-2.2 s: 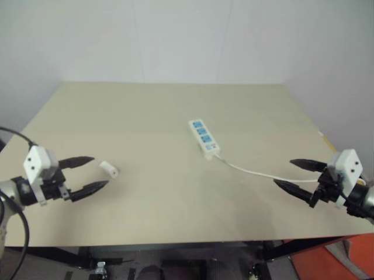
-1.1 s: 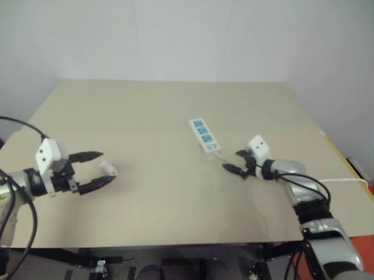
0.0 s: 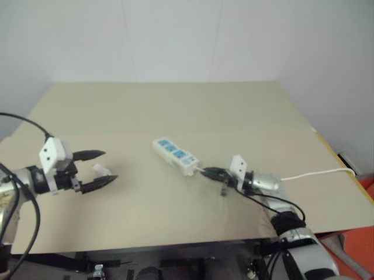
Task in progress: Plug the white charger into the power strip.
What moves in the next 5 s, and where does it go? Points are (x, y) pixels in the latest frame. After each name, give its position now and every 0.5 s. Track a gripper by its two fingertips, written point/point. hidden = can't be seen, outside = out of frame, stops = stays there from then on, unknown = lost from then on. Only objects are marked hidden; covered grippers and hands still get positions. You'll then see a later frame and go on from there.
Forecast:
white power strip with blue sockets: (176, 156) (183, 173) (184, 173) (182, 173) (179, 173) (177, 172) (175, 178) (171, 191) (174, 191) stops
left gripper: (106, 153)/(118, 176) (110, 153)/(121, 176) (113, 152)/(123, 176) (114, 152)/(123, 176) (114, 152)/(124, 176) (117, 143)/(125, 168) (122, 130)/(120, 157) (122, 137)/(103, 161) (122, 156)/(96, 174) (121, 160)/(95, 176) (121, 163)/(101, 178)
right gripper: (202, 169)/(200, 173) (216, 181)/(213, 192) (213, 164)/(202, 177) (206, 164)/(193, 178) (197, 169)/(186, 183) (193, 170)/(183, 186) (193, 171)/(185, 191) (188, 180)/(185, 202) (191, 179)/(188, 202) stops

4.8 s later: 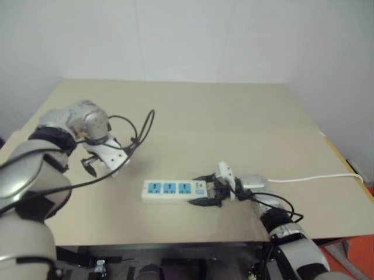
white charger: (109, 168) (109, 168) hidden hidden (189, 172) (190, 171) (190, 179) (188, 183) (186, 185) stops
left gripper: (122, 162)/(96, 177) (121, 166)/(108, 179) (118, 167)/(113, 175) (149, 167)/(146, 176) (189, 166)/(188, 178) (197, 165)/(198, 177) (196, 174)/(196, 185) (195, 178)/(194, 188) (192, 181)/(192, 191) (191, 181)/(191, 191) (189, 181)/(190, 191)

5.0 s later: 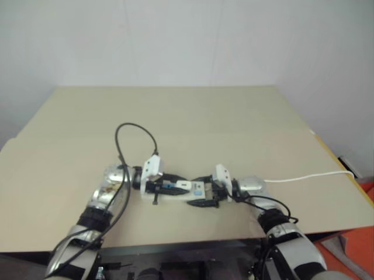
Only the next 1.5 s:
left gripper: (189, 181)/(190, 191) (181, 181)/(181, 201) (170, 155)/(168, 179) (158, 138)/(156, 163)
right gripper: (191, 180)/(186, 202) (191, 180)/(187, 202) (191, 180)/(186, 202) (200, 180)/(198, 203)

